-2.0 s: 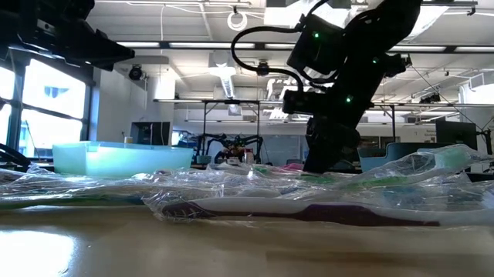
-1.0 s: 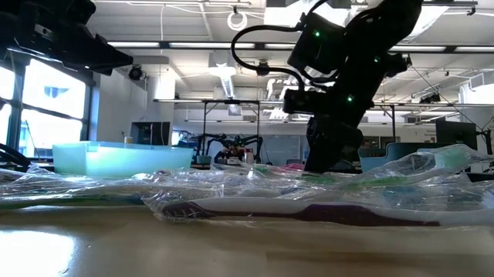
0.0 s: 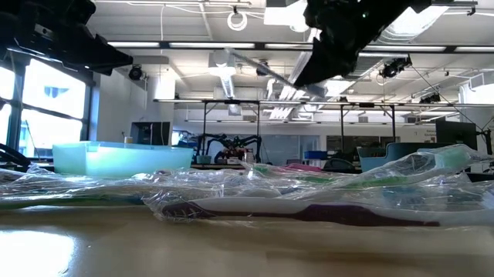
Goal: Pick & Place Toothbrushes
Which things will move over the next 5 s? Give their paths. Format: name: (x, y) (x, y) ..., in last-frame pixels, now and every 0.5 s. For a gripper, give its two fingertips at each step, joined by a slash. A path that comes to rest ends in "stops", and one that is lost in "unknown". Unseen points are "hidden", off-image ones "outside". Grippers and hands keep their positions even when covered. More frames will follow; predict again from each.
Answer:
wrapped blue toothbrush: (276, 75) (283, 69) (307, 87) (357, 121) (378, 126) (395, 137) (413, 140) (424, 146) hidden hidden hidden
robot's right gripper: (296, 86)/(296, 86) (298, 78)/(298, 78) (320, 96)/(320, 96) (368, 123)/(368, 123) (394, 128)/(394, 128) (416, 134)/(416, 134) (422, 134)/(425, 133) (398, 135)/(407, 133) (340, 122)/(344, 124) (309, 99)/(312, 102) (318, 113)/(320, 116)

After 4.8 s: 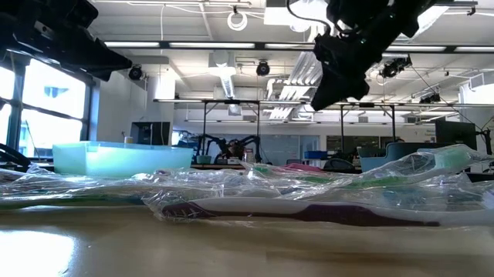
wrapped purple toothbrush: hidden hidden hidden hidden hidden hidden hidden hidden hidden (381, 152) (342, 122)
robot's left gripper: (130, 65)/(127, 63) (130, 67)/(127, 65) (126, 76)/(122, 74) (125, 78)/(122, 76) (120, 87)/(117, 85) stops
robot's right gripper: (314, 107)/(316, 110) (324, 119)/(327, 122) (335, 124)/(339, 128) (352, 133)/(358, 136) (368, 158)/(390, 162) (374, 172)/(396, 173) (377, 184)/(399, 183) (383, 189)/(389, 188) (377, 184)/(377, 184) (337, 137)/(338, 137) (300, 99)/(300, 99)

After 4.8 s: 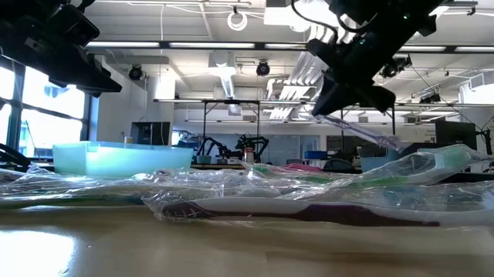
wrapped purple toothbrush: (360, 132) (320, 112) (321, 82) (362, 42) (435, 33) (475, 61) hidden hidden hidden hidden hidden
robot's left gripper: (119, 89)/(116, 87) (118, 91)/(114, 89) (118, 91)/(114, 90) (118, 90)/(115, 89) (120, 87)/(117, 86) (120, 87)/(117, 86) (124, 81)/(121, 79) stops
robot's right gripper: (314, 115)/(315, 115) (292, 86)/(293, 87) (285, 71)/(285, 72) (315, 31)/(315, 32) (363, 45)/(363, 46) (445, 87)/(446, 88) (464, 73)/(465, 74) outside outside outside outside

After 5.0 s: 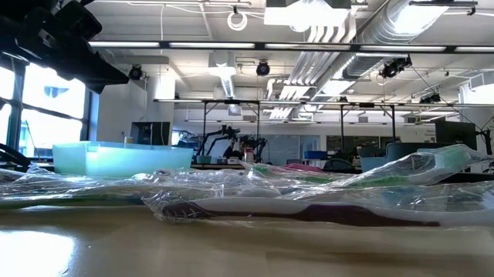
robot's right gripper: outside outside outside (396, 47)/(406, 54) (338, 42)/(347, 48) (315, 61)/(323, 64) (308, 81)/(316, 83) (304, 112)/(311, 111) (297, 130)/(302, 130) (292, 143)/(295, 144) (297, 173)/(300, 171)

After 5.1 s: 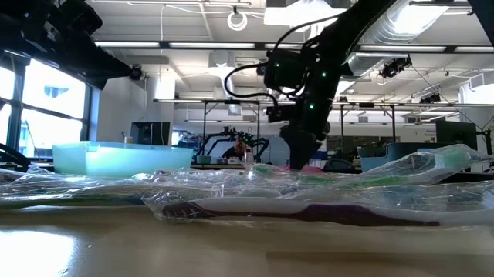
robot's right gripper: (294, 172)/(297, 170) (286, 168)/(288, 166) (285, 169)/(288, 169) (290, 171)/(292, 173) (293, 172)/(295, 171) (284, 166)/(284, 166) (287, 182)/(287, 182) (294, 173)/(294, 173) (301, 176)/(301, 176) (290, 165)/(290, 165) (281, 162)/(283, 163)

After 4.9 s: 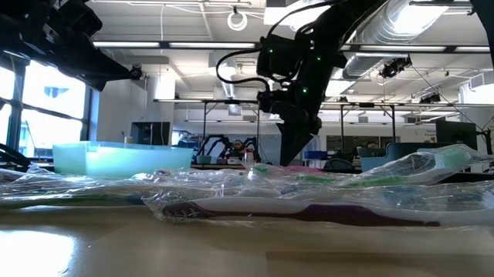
wrapped green and white toothbrush: hidden hidden hidden hidden hidden hidden (296, 123) (318, 129) (291, 104) (282, 85) (282, 81)
robot's left gripper: (130, 76)/(127, 73) (129, 76)/(127, 73) (130, 76)/(127, 73) (130, 76)/(127, 73) (130, 76)/(127, 73) (130, 75)/(128, 73) (136, 73)/(135, 71) (143, 71)/(142, 69) (161, 82)/(160, 80) (184, 69)/(183, 67) (192, 61)/(190, 58)
robot's right gripper: (284, 163)/(285, 163) (280, 164)/(285, 163) (285, 179)/(291, 178) (288, 181)/(293, 179) (289, 180)/(289, 179) (289, 171)/(289, 171) (303, 120)/(303, 120) (324, 136)/(325, 136) (284, 92)/(285, 92) (284, 90)/(284, 90) (283, 86)/(283, 87)

